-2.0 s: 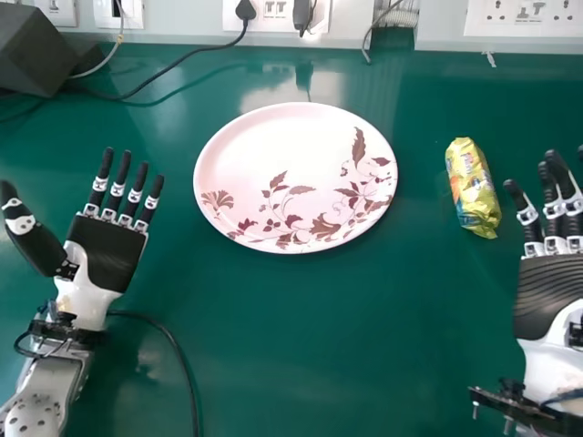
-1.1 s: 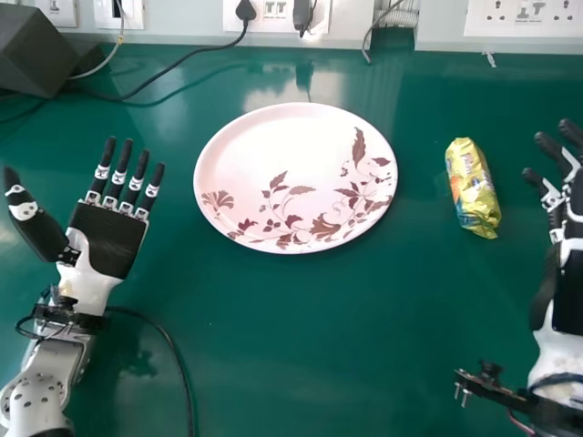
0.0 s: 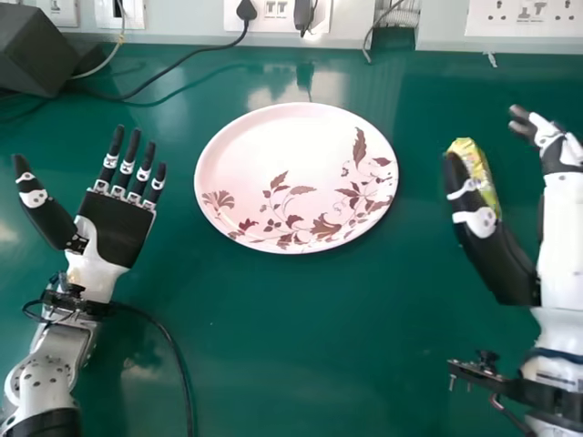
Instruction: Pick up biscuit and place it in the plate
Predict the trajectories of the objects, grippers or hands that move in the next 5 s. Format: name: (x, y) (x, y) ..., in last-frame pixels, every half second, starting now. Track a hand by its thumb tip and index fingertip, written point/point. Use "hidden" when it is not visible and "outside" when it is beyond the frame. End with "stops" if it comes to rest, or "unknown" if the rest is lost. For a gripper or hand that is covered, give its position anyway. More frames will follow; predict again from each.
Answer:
left hand: (17, 157)/(120, 128) (18, 157)/(121, 127) (17, 157)/(121, 127) (16, 157)/(119, 127) (14, 157)/(118, 126) (16, 153)/(118, 120) stops
right hand: (450, 157)/(514, 109) (418, 164)/(500, 108) (400, 174)/(496, 111) (404, 176)/(507, 110) (416, 169)/(523, 103) (425, 155)/(529, 99) (428, 162)/(524, 115) (430, 170)/(520, 131) (432, 178)/(515, 147) (435, 180)/(516, 152) (433, 189)/(511, 165)

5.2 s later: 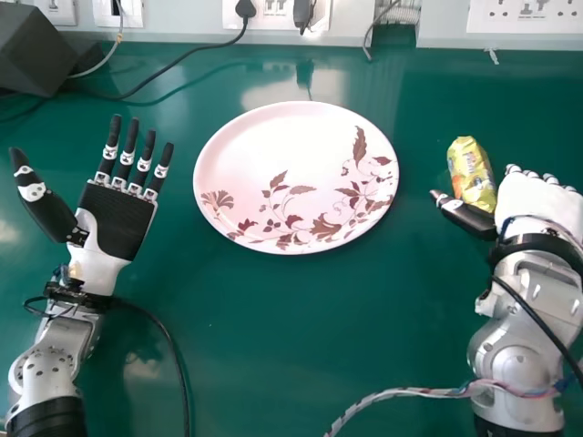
yellow biscuit packet: (474, 188) (473, 186) (472, 185) (473, 182) (474, 178) (474, 178) (474, 178) (474, 178) (469, 172) (473, 172) (477, 171)
left hand: (14, 150)/(117, 117) (13, 151)/(116, 117) (12, 152)/(115, 117) (10, 152)/(114, 117) (9, 153)/(113, 117) (12, 152)/(115, 119) (12, 153)/(115, 119) (9, 154)/(112, 118) (8, 155)/(110, 117) (8, 159)/(104, 117) (7, 163)/(98, 117)
right hand: (433, 193)/(508, 170) (434, 195)/(508, 174) (435, 198)/(508, 178) (436, 197)/(508, 178) (437, 186)/(511, 167) (436, 173)/(512, 154) (438, 170)/(513, 151) (441, 169)/(515, 153) (433, 168)/(501, 153) (443, 167)/(501, 154) (454, 167)/(502, 156)

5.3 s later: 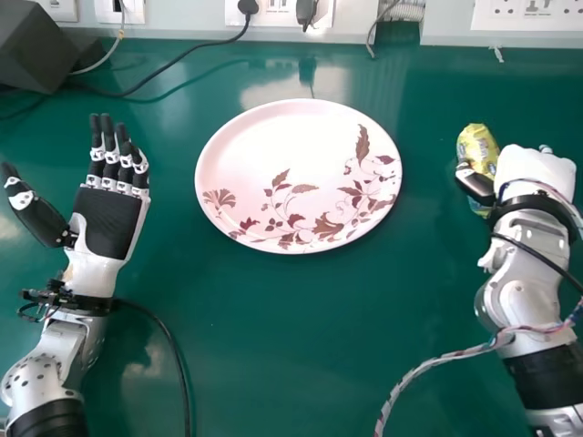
yellow biscuit packet: (479, 171) (478, 173) (477, 174) (477, 174) (477, 170) (478, 161) (478, 151) (469, 139) (452, 124) (436, 109) (414, 110)
left hand: (6, 166)/(95, 117) (18, 169)/(102, 122) (27, 172)/(108, 127) (23, 173)/(104, 127) (21, 173)/(103, 127) (21, 172)/(104, 127) (22, 171)/(105, 126) (22, 169)/(106, 125) (23, 167)/(107, 123) stops
right hand: (460, 167)/(502, 157) (460, 164)/(501, 155) (460, 161)/(500, 154) (461, 158)/(501, 153) (461, 153)/(502, 148) (461, 142)/(504, 137) (461, 132)/(506, 126) (451, 120)/(497, 112) (435, 107)/(481, 96) (418, 94)/(465, 80) (395, 96)/(441, 81)

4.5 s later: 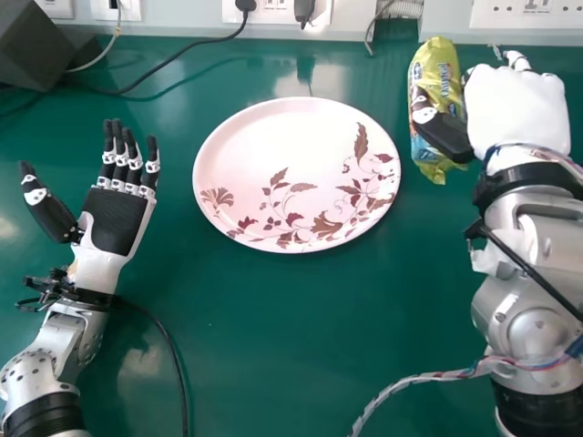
yellow biscuit packet: (436, 109) (414, 110) (392, 103) (374, 106) (357, 110) (340, 115) (330, 130) (321, 148) (315, 164) (310, 176) (306, 178)
left hand: (24, 165)/(108, 122) (25, 165)/(108, 122) (24, 162)/(108, 120) (25, 161)/(109, 120) (26, 160)/(111, 120) (28, 159)/(112, 119) (29, 157)/(113, 119) (30, 155)/(114, 118) (29, 155)/(113, 117) (26, 154)/(112, 115) (22, 153)/(111, 113)
right hand: (418, 94)/(465, 80) (395, 96)/(441, 81) (373, 91)/(419, 73) (355, 94)/(400, 75) (338, 98)/(381, 79) (321, 103)/(363, 84) (313, 120)/(351, 101) (306, 141)/(340, 122) (300, 158)/(332, 138) (295, 169)/(325, 149) (290, 169)/(319, 150)

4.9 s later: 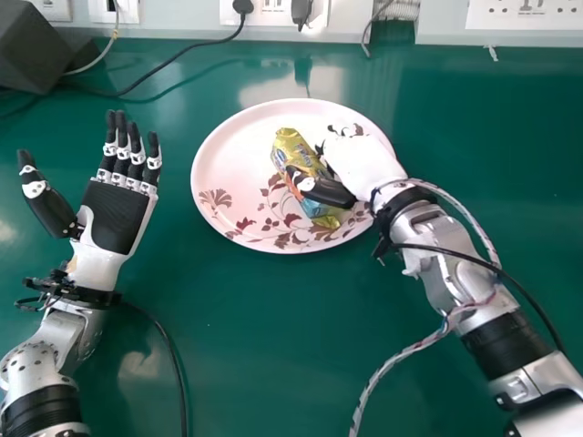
yellow biscuit packet: (306, 178) (305, 178) (305, 178) (305, 178) (307, 181) (307, 182) (293, 191) stops
left hand: (22, 153)/(110, 113) (24, 153)/(112, 114) (21, 151)/(111, 112) (16, 145)/(111, 105) (18, 140)/(115, 101) (16, 138)/(114, 99) (15, 136)/(115, 96) (15, 135)/(116, 97) (17, 135)/(118, 98) (19, 135)/(121, 98) (22, 135)/(124, 99)
right hand: (290, 169)/(320, 150) (289, 168)/(318, 149) (289, 169)/(318, 150) (290, 169)/(319, 150) (290, 172)/(314, 153) (287, 175)/(312, 154) (282, 175)/(302, 157) (286, 163)/(306, 143) (288, 153)/(308, 132) (296, 145)/(316, 123) (303, 137)/(323, 114)

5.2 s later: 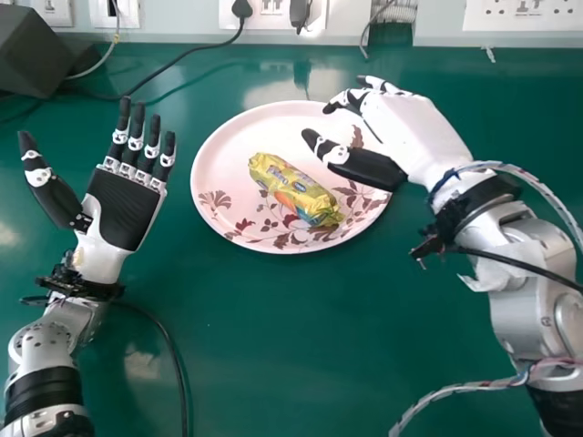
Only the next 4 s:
yellow biscuit packet: (295, 189) (296, 190) (298, 191) (302, 191) (308, 191) (315, 191) stops
left hand: (23, 135)/(125, 99) (25, 135)/(126, 100) (24, 136)/(123, 100) (27, 136)/(124, 99) (37, 133)/(130, 97) (45, 128)/(135, 92) (44, 128)/(135, 90) (41, 128)/(135, 89) (48, 126)/(141, 90)
right hand: (306, 134)/(326, 110) (325, 135)/(341, 105) (353, 138)/(359, 102) (382, 157)/(377, 119) (421, 176)/(405, 139) (474, 172)/(441, 137) (533, 176)/(480, 127) (581, 218)/(534, 135) (581, 196)/(567, 153)

